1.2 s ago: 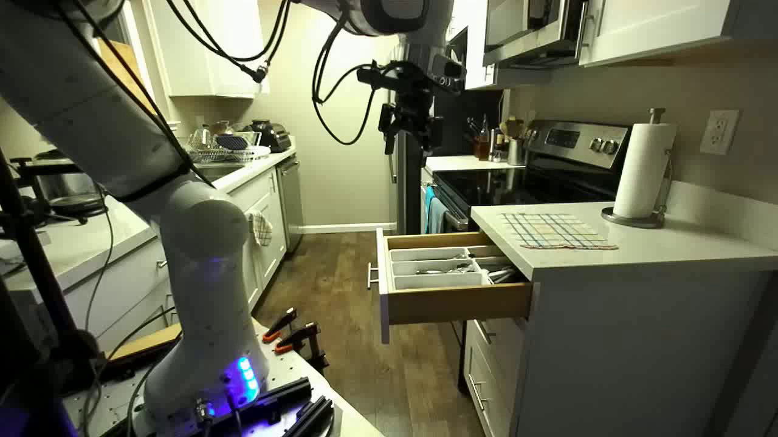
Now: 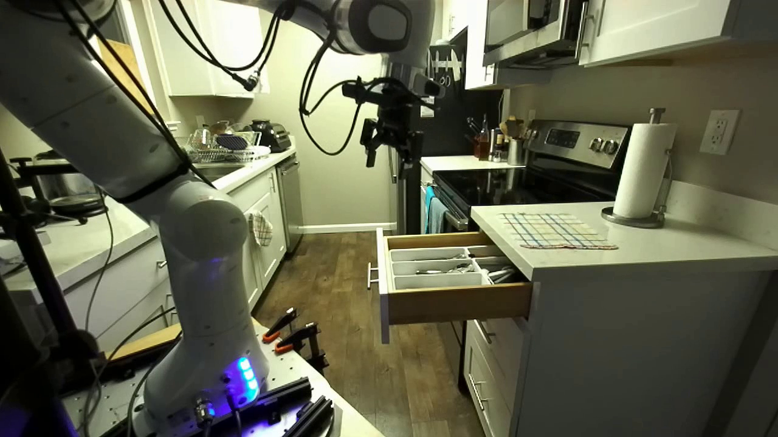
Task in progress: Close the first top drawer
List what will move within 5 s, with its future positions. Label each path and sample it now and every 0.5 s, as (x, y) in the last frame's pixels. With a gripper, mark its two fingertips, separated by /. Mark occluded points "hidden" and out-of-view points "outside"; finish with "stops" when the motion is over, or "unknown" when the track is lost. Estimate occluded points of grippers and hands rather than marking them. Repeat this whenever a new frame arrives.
white-fronted wooden cutlery drawer: (444, 280) (444, 280) (444, 280) (444, 280) (444, 280) (444, 280) (444, 280) (447, 280) (457, 280) (479, 279) (495, 278)
gripper: (401, 180)/(372, 169) (350, 221)/(320, 210) (352, 253)/(323, 242) (372, 263)/(344, 253) (367, 269)/(341, 256) (365, 271)/(339, 258) (353, 298)/(328, 283) (361, 302)/(336, 289) (375, 298)/(350, 285) (410, 291)/(384, 277) (426, 285)/(400, 273)

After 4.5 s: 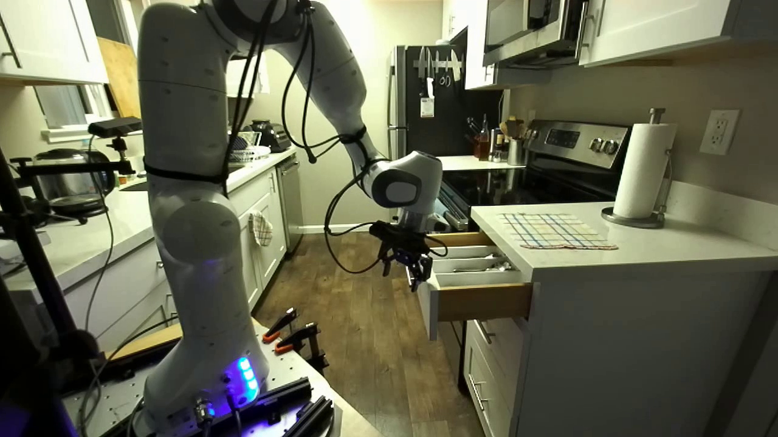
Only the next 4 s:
white-fronted wooden cutlery drawer: (480, 279) (496, 278) (500, 278) (500, 278) (510, 278) (524, 277) (537, 277) (555, 277) (557, 277)
gripper: (412, 291)/(386, 277) (426, 285)/(399, 273) (415, 295)/(389, 282) (415, 294)/(389, 281) (426, 289)/(400, 276) (449, 284)/(423, 271) (484, 280)/(457, 268) (455, 278)/(432, 262) (450, 278)/(429, 260)

